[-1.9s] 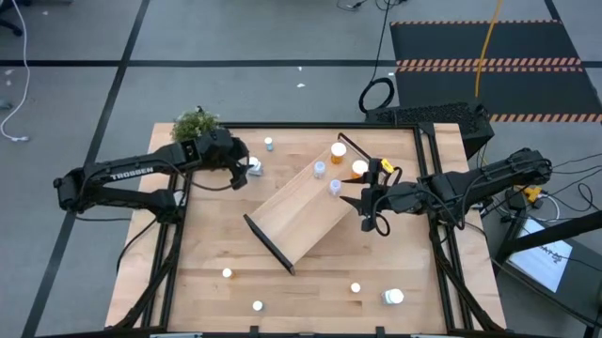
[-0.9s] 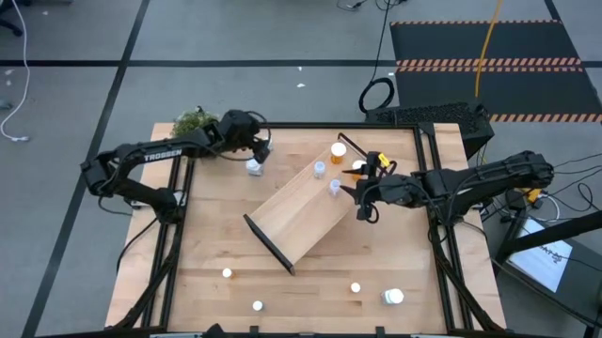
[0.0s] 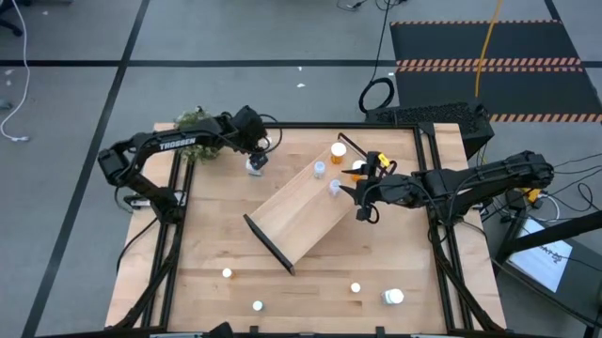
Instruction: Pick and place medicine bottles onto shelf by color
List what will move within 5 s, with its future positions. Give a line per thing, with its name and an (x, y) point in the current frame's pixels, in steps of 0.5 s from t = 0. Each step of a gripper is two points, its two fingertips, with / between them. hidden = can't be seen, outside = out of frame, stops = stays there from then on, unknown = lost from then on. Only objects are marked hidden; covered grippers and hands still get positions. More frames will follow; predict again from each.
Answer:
robot's left gripper: (257, 143)/(263, 154) (252, 151)/(257, 162) (250, 145)/(258, 162) (259, 131)/(268, 145) (261, 132)/(271, 145) (262, 133)/(271, 145) (263, 134)/(271, 144) (263, 136)/(269, 144) stops

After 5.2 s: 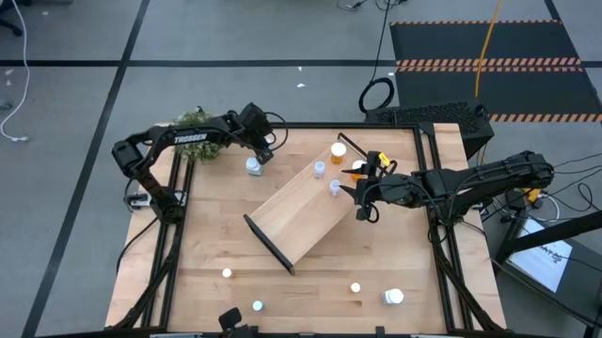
teal bottle with white cap: hidden (269, 143) (271, 148) (277, 155) (288, 170) (297, 181) stops
robot's left gripper: (264, 140)/(268, 145) (264, 140)/(267, 145) (267, 142)/(270, 148) (270, 150)/(273, 157) (283, 163)/(284, 171) (294, 175)/(294, 183) (298, 174)/(298, 182) (298, 174)/(299, 182) (298, 170)/(299, 182) (273, 163)/(276, 178) (256, 177)/(259, 190)

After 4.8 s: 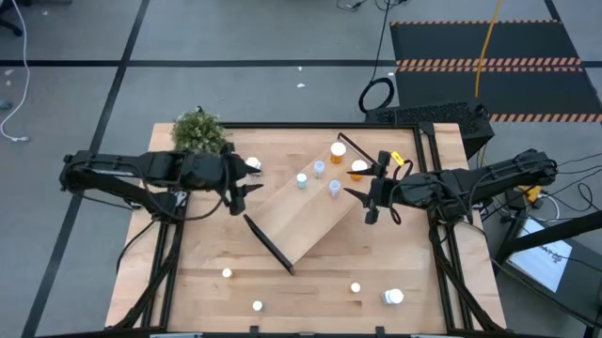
robot's left gripper: (260, 171)/(263, 185) (255, 188)/(258, 201) (255, 198)/(257, 211) (252, 211)/(252, 225) (249, 220)/(248, 234) (248, 220)/(247, 234) (249, 220)/(248, 234) (246, 238)/(244, 253) (248, 279)/(242, 296) (258, 294)/(251, 315) (261, 299)/(255, 317)
robot's right gripper: (344, 187)/(347, 173) (331, 206)/(334, 191) (290, 266)/(289, 249) (270, 294)/(272, 278) (270, 313)/(272, 297) (267, 310)/(270, 294) (266, 312)/(269, 293) (268, 315)/(269, 297) (272, 320)/(272, 302) (277, 324)/(277, 305) (278, 324)/(279, 305)

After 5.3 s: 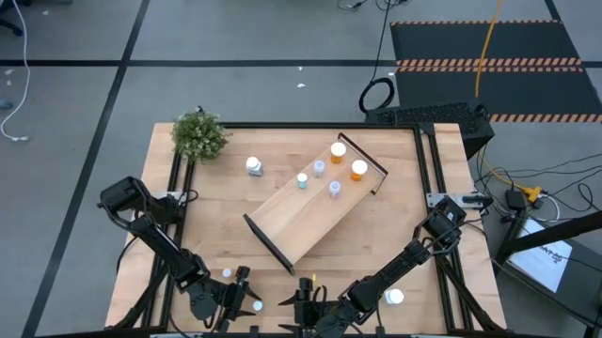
teal bottle with white cap: (259, 306) (259, 306) (259, 306) (259, 306) (259, 306) (259, 306) (256, 305) (253, 304) (260, 293) (264, 287) (264, 288)
robot's left gripper: (260, 302)/(255, 315) (261, 302)/(256, 315) (263, 301)/(259, 314) (265, 303)/(260, 315) (265, 303)/(260, 315) (265, 303)/(260, 315) (264, 305)/(260, 314) (260, 303)/(256, 312) (266, 289)/(262, 299) stops
robot's right gripper: (278, 324)/(279, 305) (278, 324)/(279, 305) (278, 324)/(279, 305) (278, 324)/(279, 305) (278, 324)/(279, 305) (278, 324)/(279, 305) (278, 324)/(279, 305) (275, 319)/(277, 300) (264, 303)/(269, 284) (263, 295)/(266, 280) (263, 292)/(265, 283)

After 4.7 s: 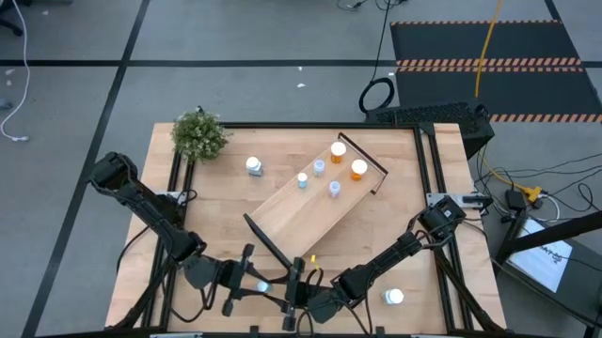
teal bottle with white cap: (264, 287) (264, 289) (263, 290) (263, 294) (281, 262) (311, 229) (320, 214) (318, 208) stops
robot's left gripper: (271, 285)/(268, 295) (270, 288)/(266, 298) (271, 285)/(264, 302) (256, 272)/(250, 293) (246, 240)/(242, 262) (246, 216)/(245, 237) (247, 220)/(245, 240) stops
robot's right gripper: (263, 293)/(266, 282) (263, 292)/(265, 284) (262, 292)/(264, 284) (261, 298)/(263, 289) (280, 266)/(283, 257) (307, 233)/(310, 226) (317, 217)/(321, 211) (314, 211)/(318, 205) stops

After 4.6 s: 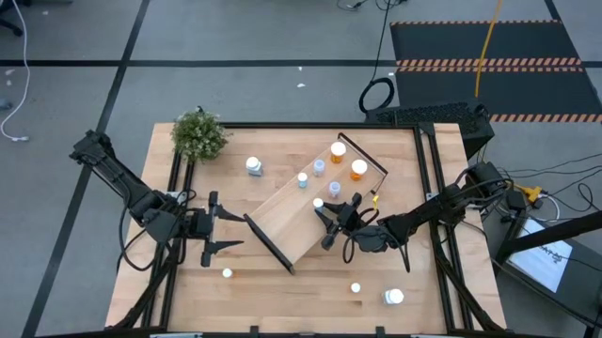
robot's left gripper: (247, 222)/(245, 242) (247, 224)/(245, 244) (252, 225)/(250, 245) (264, 205)/(263, 225) (279, 176)/(278, 190) (292, 166)/(293, 172) (296, 169)/(297, 175) (300, 176)/(300, 182) (298, 181)/(298, 187) (281, 178)/(280, 185) (275, 178)/(274, 185)
robot's right gripper: (315, 209)/(319, 203) (314, 209)/(320, 201) (322, 212)/(327, 203) (329, 218)/(334, 208) (327, 219)/(331, 209) (338, 213)/(341, 202) (338, 213)/(341, 203) (338, 213)/(341, 203) (338, 213)/(341, 203) (330, 218)/(333, 211) (321, 214)/(322, 213)

